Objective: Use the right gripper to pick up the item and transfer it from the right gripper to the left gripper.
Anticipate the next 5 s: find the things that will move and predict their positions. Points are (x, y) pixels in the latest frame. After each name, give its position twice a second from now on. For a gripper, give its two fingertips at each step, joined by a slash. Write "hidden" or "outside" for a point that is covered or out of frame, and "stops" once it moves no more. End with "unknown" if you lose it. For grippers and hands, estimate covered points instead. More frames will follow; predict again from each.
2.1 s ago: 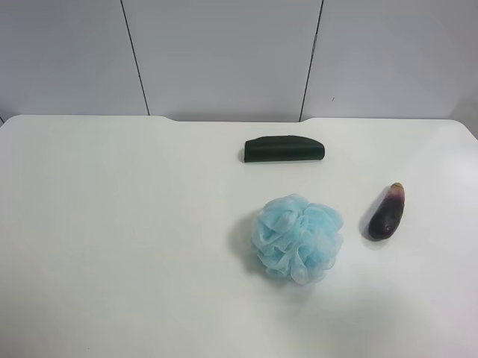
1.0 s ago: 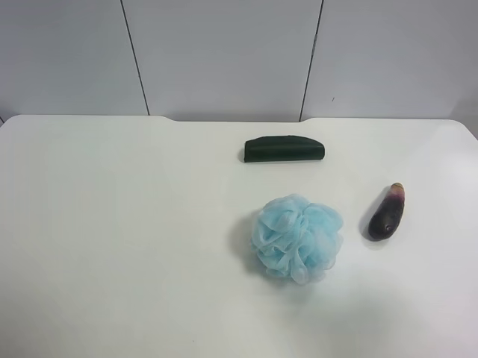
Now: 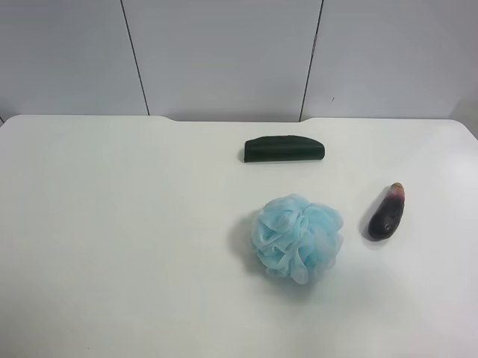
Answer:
purple eggplant: (388, 213) (388, 213) (388, 213) (388, 213) (388, 213) (388, 213) (387, 213) (389, 207) (400, 186) (399, 163) (352, 138)
right gripper: outside (426, 177)/(477, 213) (393, 200)/(466, 232) (368, 210)/(439, 231) (354, 219)/(418, 239) (350, 227)/(408, 247) (357, 229)/(397, 244) (366, 226)/(395, 235) (380, 212)/(412, 218) (383, 196)/(415, 196) (344, 180)/(372, 174)

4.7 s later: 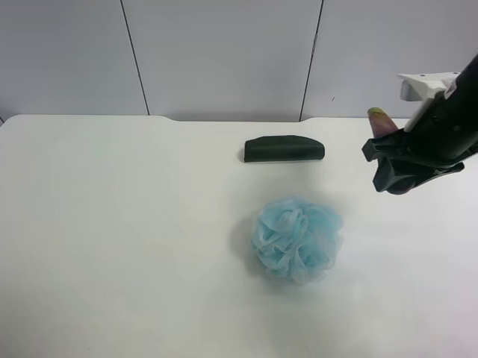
purple eggplant: (391, 154) (321, 125) (273, 138) (244, 162) (237, 183) (230, 204) (219, 222) (204, 232) (191, 234) (190, 225) (191, 227)
left gripper: outside outside outside outside outside (34, 186)/(42, 291) (78, 171)/(73, 276) (121, 151)/(113, 257) (154, 135)/(143, 241) (169, 148)/(158, 218) (170, 160)/(161, 213)
right gripper: (377, 190)/(409, 187) (319, 172)/(343, 164) (281, 192)/(305, 180) (261, 221)/(284, 204) (262, 245)/(282, 225) (262, 269)/(279, 245) (248, 283)/(264, 259) (229, 294)/(245, 268) (213, 298)/(230, 271) (206, 297)/(223, 270) (208, 300)/(224, 273)

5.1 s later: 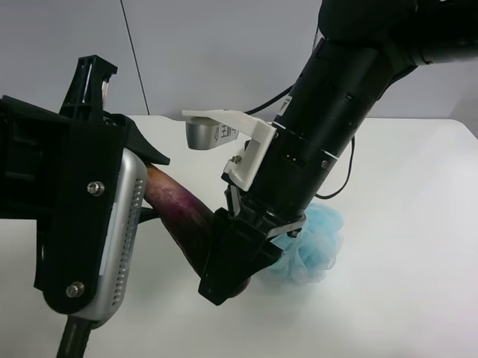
purple eggplant: (191, 227) (212, 212) (219, 214) (220, 214) (220, 214) (221, 214) (221, 213) (221, 213) (225, 220) (224, 205) (139, 160)
left gripper: (170, 161)/(161, 213) (172, 170)/(166, 208) (175, 169)/(170, 207) (175, 169)/(170, 207) (175, 169)/(170, 207) (175, 169)/(170, 207) (175, 169)/(170, 207) (175, 169)/(170, 207) (178, 180)/(174, 218) (172, 175)/(173, 214) (100, 158)/(111, 183)
right gripper: (208, 301)/(225, 274) (188, 313)/(220, 234) (218, 301)/(247, 220) (275, 253)/(305, 175) (434, 206)/(437, 122) outside outside outside outside outside outside

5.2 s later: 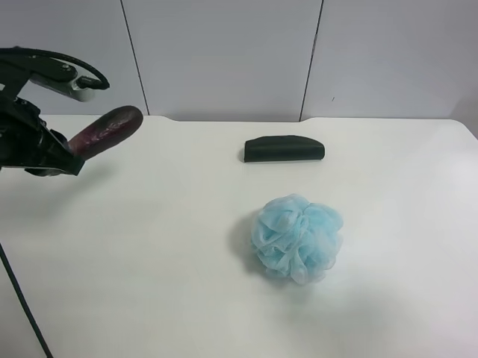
purple eggplant: (97, 137) (94, 159) (92, 180) (87, 196) (73, 188) (72, 186) (76, 190) stops
left gripper: (64, 149)/(79, 169) (58, 169)/(89, 181) (52, 190)/(99, 194) (47, 206)/(107, 204) (47, 206)/(108, 204) (47, 205)/(106, 204) (26, 187)/(95, 186) outside outside outside outside

